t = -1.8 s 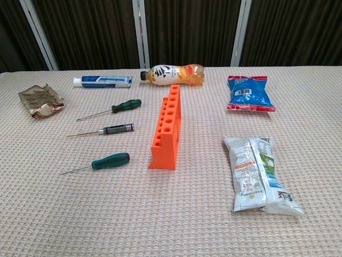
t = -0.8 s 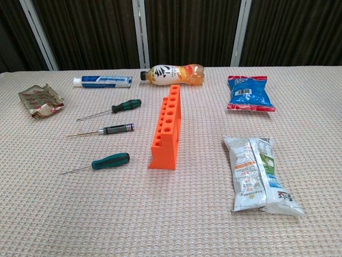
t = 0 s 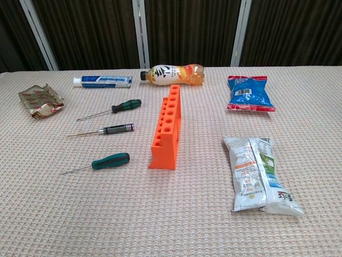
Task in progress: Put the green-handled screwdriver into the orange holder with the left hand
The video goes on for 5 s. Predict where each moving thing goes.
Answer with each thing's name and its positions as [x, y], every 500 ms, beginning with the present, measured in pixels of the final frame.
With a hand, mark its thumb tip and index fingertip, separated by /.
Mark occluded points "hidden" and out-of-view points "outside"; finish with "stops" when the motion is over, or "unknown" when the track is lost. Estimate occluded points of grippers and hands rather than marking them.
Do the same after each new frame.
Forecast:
five-fingered robot hand: outside [0, 96]/[13, 75] [63, 102]/[74, 80] [95, 95]/[100, 81] [113, 101]/[118, 89] [129, 107]/[132, 95] [132, 112]/[136, 99] [132, 112]/[133, 103] [125, 113]/[127, 101] [128, 114]/[130, 103] [131, 112]/[134, 103]

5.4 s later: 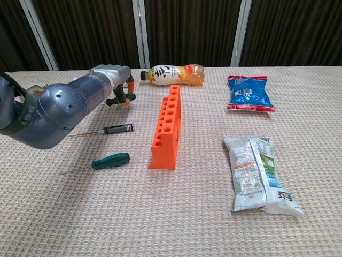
green and black screwdriver: [107, 102] [127, 64] [139, 39] [165, 49] [166, 50] [160, 52] [165, 55] [168, 57] [170, 70] [170, 82] [169, 90]
five-fingered robot hand: [128, 102]/[130, 94] [134, 50]/[136, 39] [136, 9]/[140, 3] [157, 16]/[166, 10] [157, 16]/[167, 11] [153, 17]/[164, 13] [159, 20]/[170, 16] [164, 22]/[174, 19] [166, 38]/[176, 34] [167, 52]/[176, 48] [165, 63]/[174, 57]

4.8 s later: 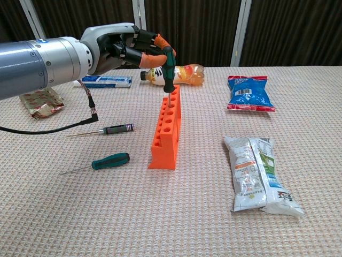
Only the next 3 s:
green and black screwdriver: [169, 88] [168, 94] [168, 100] [168, 103] stops
five-fingered robot hand: [166, 59]/[175, 54] [164, 67]/[173, 62] [162, 75]/[170, 69] [161, 76]/[169, 70] [154, 65]/[166, 54] [121, 37]/[135, 26] [0, 64]/[11, 48]

